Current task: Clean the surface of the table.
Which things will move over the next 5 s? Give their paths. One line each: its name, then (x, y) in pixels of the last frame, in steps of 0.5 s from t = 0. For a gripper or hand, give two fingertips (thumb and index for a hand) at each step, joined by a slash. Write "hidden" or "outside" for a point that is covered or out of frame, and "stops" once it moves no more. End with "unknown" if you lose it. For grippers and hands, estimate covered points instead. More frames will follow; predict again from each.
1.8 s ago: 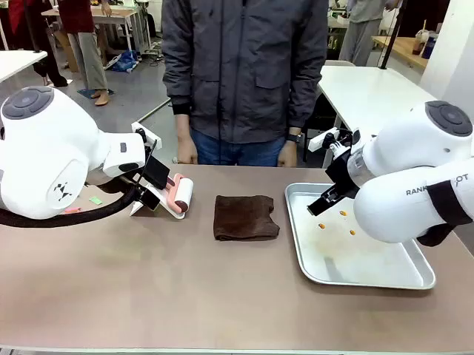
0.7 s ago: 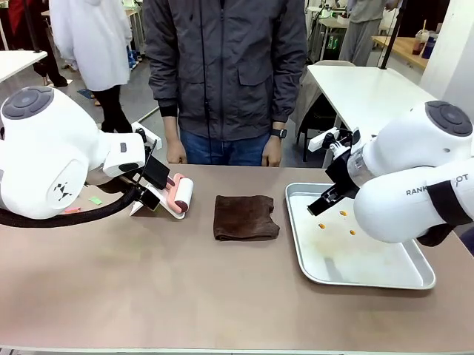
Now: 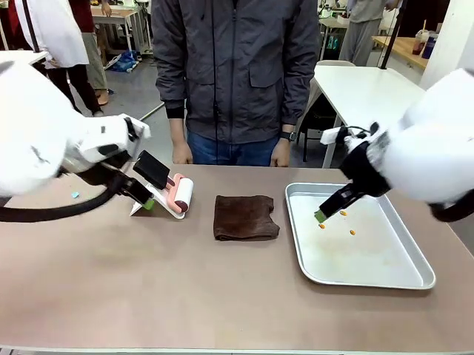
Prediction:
robot's left gripper: (151, 208)/(126, 194) (75, 180)/(52, 177) outside (0, 143)/(3, 172) outside (3, 137)/(3, 165) (75, 129)/(65, 154) (118, 156)/(100, 176) (120, 160)/(100, 178) (120, 161)/(101, 178) (135, 155)/(116, 173)
robot's right gripper: (341, 205)/(317, 217) (383, 206)/(359, 201) (411, 183)/(411, 147) (437, 187)/(447, 147) (429, 186)/(437, 146) (419, 182)/(419, 146) (354, 175)/(333, 147) (294, 198)/(268, 177) (276, 220)/(248, 201) (276, 219)/(248, 200) (277, 211)/(249, 195)

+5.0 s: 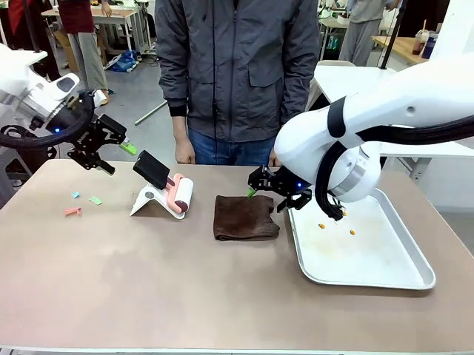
pink lint roller with black handle: (167, 183) (167, 183) (167, 183) (167, 183) (167, 183) (167, 183) (167, 183) (168, 177) (162, 157) (107, 138) (48, 145)
brown cloth: (245, 217) (245, 217) (245, 217) (245, 217) (245, 217) (244, 217) (243, 217) (243, 212) (249, 180) (288, 168) (334, 168)
robot's left gripper: (135, 155)/(116, 173) (149, 151)/(129, 169) (154, 151)/(134, 169) (155, 153)/(135, 170) (153, 163)/(143, 171) (153, 166)/(144, 173) (151, 168)/(146, 172) (152, 164)/(147, 168) (144, 144)/(141, 150) (86, 122)/(88, 131) outside
robot's right gripper: (277, 211)/(249, 195) (277, 211)/(248, 200) (270, 212)/(241, 205) (269, 212)/(239, 205) (257, 213)/(254, 212) (257, 211)/(253, 210) (255, 211)/(252, 210) (252, 202)/(249, 200) (250, 159)/(248, 156) (297, 141)/(298, 137) (346, 150)/(348, 146)

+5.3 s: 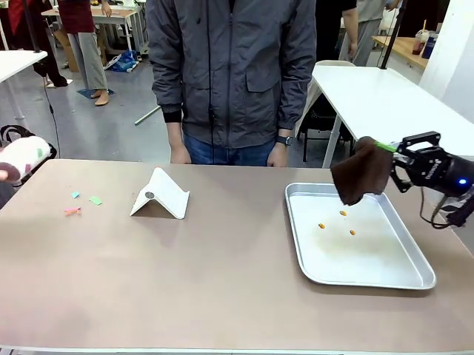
pink lint roller with black handle: (16, 160) (18, 192) (19, 189) (19, 189) (19, 189) (19, 189) (19, 189) (20, 186) (21, 183) (22, 180) (23, 187)
brown cloth: (362, 171) (384, 170) (379, 170) stops
hand on the left: (190, 163)/(184, 169) (189, 163)/(183, 169) (189, 163)/(183, 169) (190, 163)/(184, 169) (173, 158)/(160, 164) (121, 144)/(96, 153) (121, 145)/(96, 155) stops
robot's right gripper: (373, 149)/(376, 145) (396, 149)/(398, 146) (391, 149)/(394, 146) stops

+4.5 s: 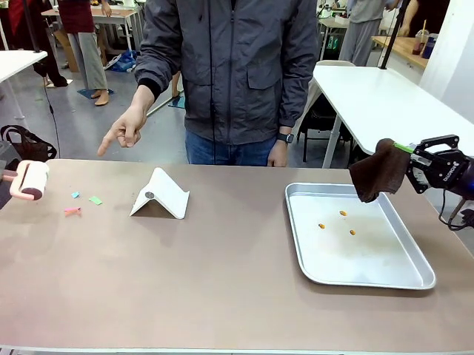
pink lint roller with black handle: (22, 180) (23, 187) (23, 194) (25, 197) (31, 195) (42, 193) (56, 192) (70, 191) (82, 190) (53, 173) (17, 173)
blue paper scrap: (76, 195) (76, 195) (76, 195) (76, 195) (76, 195) hidden hidden (93, 181) hidden (84, 158) (31, 154)
green paper scrap: (96, 200) (96, 200) (96, 200) (96, 200) (96, 200) (96, 200) (96, 200) hidden (103, 186) hidden hidden
pink paper scrap: (73, 212) (73, 212) (73, 212) (73, 212) (73, 211) (73, 209) hidden (98, 193) (115, 192) (84, 176) (30, 175)
hand on the left: (124, 145)/(99, 155) (124, 145)/(100, 156) (125, 146)/(100, 156) (127, 146)/(102, 156) (138, 146)/(117, 154) (173, 149)/(166, 152) (182, 164)/(176, 169) (181, 169)/(175, 175) (181, 168)/(175, 174) (185, 166)/(178, 171) (192, 165)/(186, 171)
hand on the right: (268, 166)/(274, 171) (268, 166)/(274, 171) (268, 166)/(274, 171) (270, 166)/(276, 171) (275, 166)/(281, 172) (285, 167)/(291, 173) (280, 167)/(286, 172) (281, 168)/(286, 174) (283, 167)/(288, 173) (273, 166)/(279, 172) (274, 167)/(280, 173)
robot's left gripper: outside outside outside outside outside (14, 185)/(12, 191) (31, 186)/(28, 192) (48, 188)/(46, 193) (62, 190)/(59, 196) (22, 171)/(21, 177) outside

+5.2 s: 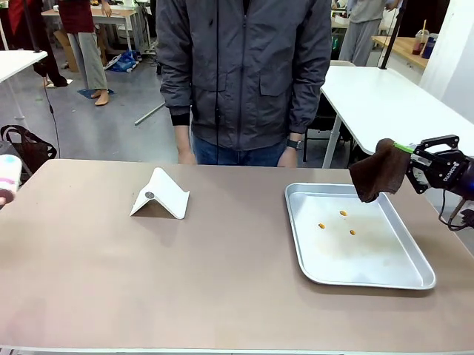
brown cloth: (379, 170) (379, 170) (379, 170) (379, 170) (379, 170) (379, 171) (379, 192) (386, 206) (375, 210) (360, 217) (346, 219)
robot's right gripper: (392, 149)/(394, 146) (392, 149)/(394, 146) (392, 149)/(394, 146) (392, 149)/(394, 146) (392, 149)/(394, 146) (391, 150)/(394, 146) (384, 174)/(384, 170) (389, 187)/(387, 184) (373, 193)/(371, 190) (350, 203)/(348, 201) (330, 210)/(328, 208)

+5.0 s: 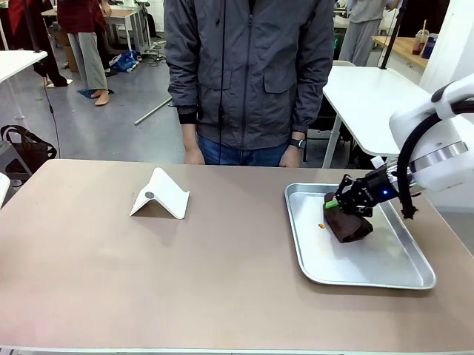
brown cloth: (346, 219) (333, 222) (327, 223) (338, 222) (351, 216) (360, 203) (368, 189) (385, 184) (406, 186) (423, 188) (422, 193)
robot's right gripper: (330, 210)/(328, 208) (309, 215)/(307, 213) (309, 218)/(307, 216) (323, 216)/(321, 214) (342, 216)/(340, 213) (354, 215)/(353, 212) (362, 175)/(363, 172) (397, 153)/(399, 149) (413, 150)/(415, 146) (428, 169)/(429, 164) (425, 174)/(426, 169)

